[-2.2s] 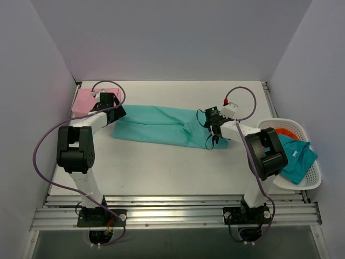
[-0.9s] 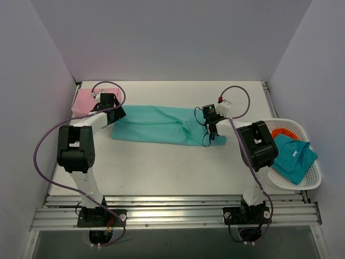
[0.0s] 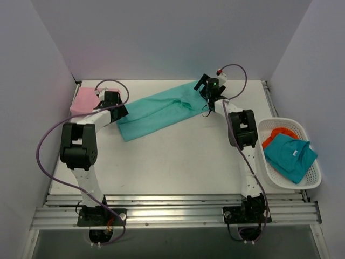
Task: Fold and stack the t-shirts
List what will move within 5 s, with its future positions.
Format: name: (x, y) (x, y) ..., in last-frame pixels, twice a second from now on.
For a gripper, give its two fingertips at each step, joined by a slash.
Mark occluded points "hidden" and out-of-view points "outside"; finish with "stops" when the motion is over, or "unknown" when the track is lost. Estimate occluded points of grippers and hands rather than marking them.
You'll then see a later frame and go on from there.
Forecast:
light teal t-shirt: (166, 111) (166, 111) (166, 111) (166, 111) (166, 111) (169, 111) (188, 119) (197, 130) stops
left gripper: (128, 113)/(118, 120) (123, 104)/(112, 113) (121, 111)/(107, 120) (120, 113)/(107, 122) (120, 115)/(107, 124) (121, 116)/(108, 125) (133, 120)/(120, 127) (163, 119)/(153, 118) (180, 91)/(171, 90) (186, 85)/(178, 84) (190, 93)/(184, 91)
right gripper: (195, 89)/(203, 96) (187, 93)/(196, 102) (134, 144)/(146, 150) (125, 139)/(134, 144) (128, 134)/(132, 139) (138, 137)/(140, 140) (173, 151)/(175, 154) (194, 170)/(198, 174) (198, 170)/(207, 179) (199, 169)/(208, 178) (201, 168)/(209, 178)

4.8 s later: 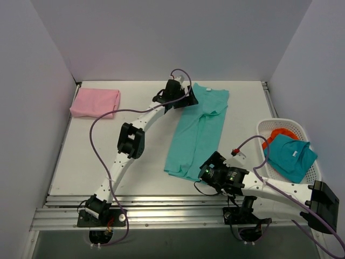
light teal t-shirt: (197, 131) (197, 132) (184, 128) (177, 125) stops
left gripper: (190, 86)/(182, 85) (189, 103)/(186, 101) (172, 103)/(170, 101) (166, 106)/(159, 91) (167, 132)/(159, 116) (167, 158)/(160, 140) (168, 161)/(157, 144) (169, 160)/(155, 146) (170, 160)/(155, 146) (165, 165)/(161, 162) (162, 165)/(160, 163)
right gripper: (200, 168)/(209, 178) (202, 168)/(211, 178) (201, 167)/(210, 177) (199, 167)/(208, 176) (194, 168)/(205, 176) (189, 170)/(201, 176) (187, 167)/(197, 173) (185, 164)/(193, 169) (189, 165)/(193, 169) (190, 166)/(193, 168) (185, 161)/(187, 163)

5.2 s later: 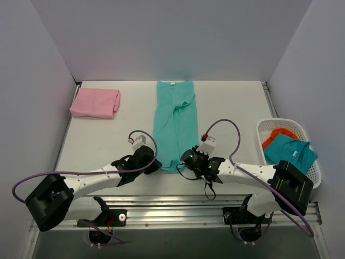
light teal t-shirt: (176, 126) (175, 117) (175, 112) (172, 111) (168, 111) stops
left gripper: (161, 165)/(159, 163) (165, 135)/(163, 133) (166, 111)/(159, 99) (161, 104)/(152, 86) (153, 105)/(145, 87) (150, 105)/(143, 87) (151, 104)/(143, 86) (147, 104)/(138, 86) (145, 106)/(136, 88) stops
right gripper: (182, 158)/(184, 161) (176, 130)/(178, 133) (180, 107)/(183, 110) (184, 108)/(191, 112) (187, 119)/(197, 124) (173, 123)/(184, 129) (154, 121)/(162, 126) (170, 112)/(181, 117) (171, 112)/(182, 117) (171, 117)/(179, 121) (172, 120)/(177, 123)

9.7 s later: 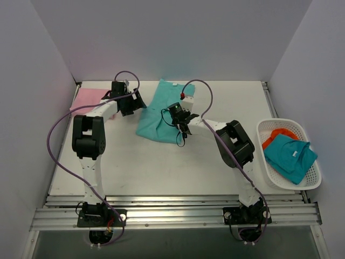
left gripper: (146, 107)/(136, 89) (146, 107)/(136, 89) (146, 107)/(136, 89) (146, 107)/(136, 89) (146, 107)/(136, 89) (144, 107)/(133, 89) (140, 114)/(129, 97) (145, 132)/(134, 117) (146, 129)/(134, 115) (142, 129)/(137, 123) (141, 130)/(139, 127)
right gripper: (172, 123)/(175, 125) (172, 124)/(175, 125) (172, 124)/(175, 125) (175, 122)/(177, 124) (177, 124)/(180, 126) (180, 126)/(184, 130) (179, 131)/(188, 136) (167, 143)/(179, 148) (162, 138)/(174, 144) (169, 138)/(174, 142) (174, 138)/(176, 141)

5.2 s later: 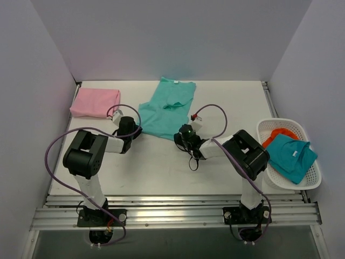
light teal t-shirt: (167, 110) (162, 120) (160, 117) (158, 109) (161, 106) (161, 106) (161, 106) (161, 106) (153, 93) (134, 89) (104, 104)
left gripper: (141, 130)/(140, 127) (141, 138)/(140, 135) (141, 128)/(140, 126) (139, 101)/(138, 98) (133, 89)/(121, 75) (152, 112)/(136, 102) (163, 115)/(147, 104) (151, 107)/(146, 104) (141, 96)/(139, 94) (126, 79)/(124, 76) (88, 98)/(87, 96)
right gripper: (175, 138)/(177, 141) (182, 143)/(184, 146) (180, 127)/(182, 130) (176, 98)/(178, 101) (185, 92)/(193, 97) (190, 113)/(202, 119) (207, 118)/(219, 126) (210, 119)/(222, 127) (219, 121)/(231, 131) (217, 123)/(229, 133) (208, 124)/(220, 132)

